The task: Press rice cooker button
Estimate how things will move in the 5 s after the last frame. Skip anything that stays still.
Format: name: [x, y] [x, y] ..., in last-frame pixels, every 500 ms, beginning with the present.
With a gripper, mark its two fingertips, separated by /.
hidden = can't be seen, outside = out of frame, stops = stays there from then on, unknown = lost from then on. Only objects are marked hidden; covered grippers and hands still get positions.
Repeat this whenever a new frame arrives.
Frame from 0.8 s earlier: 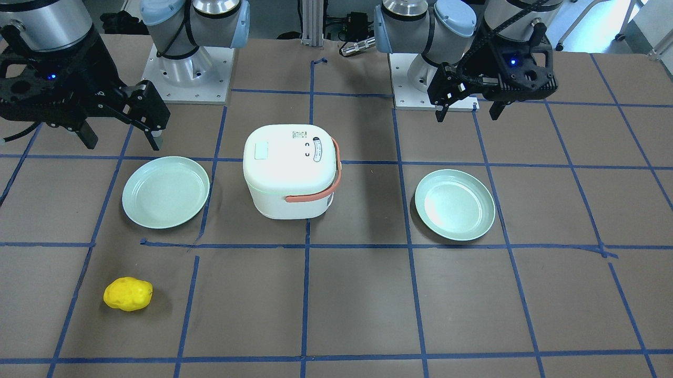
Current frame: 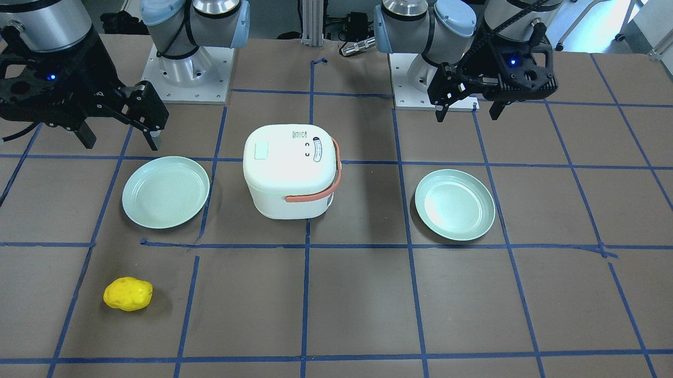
robot's right gripper: [154, 147]/[94, 144] [155, 146]/[95, 143] [158, 146]/[99, 144] [190, 148]/[165, 148] [229, 149]/[229, 149] [251, 156]/[251, 156] [257, 156]/[257, 156] [258, 157]/[258, 157] [259, 158]/[246, 159] [234, 162]/[187, 159] [183, 160]/[127, 153]

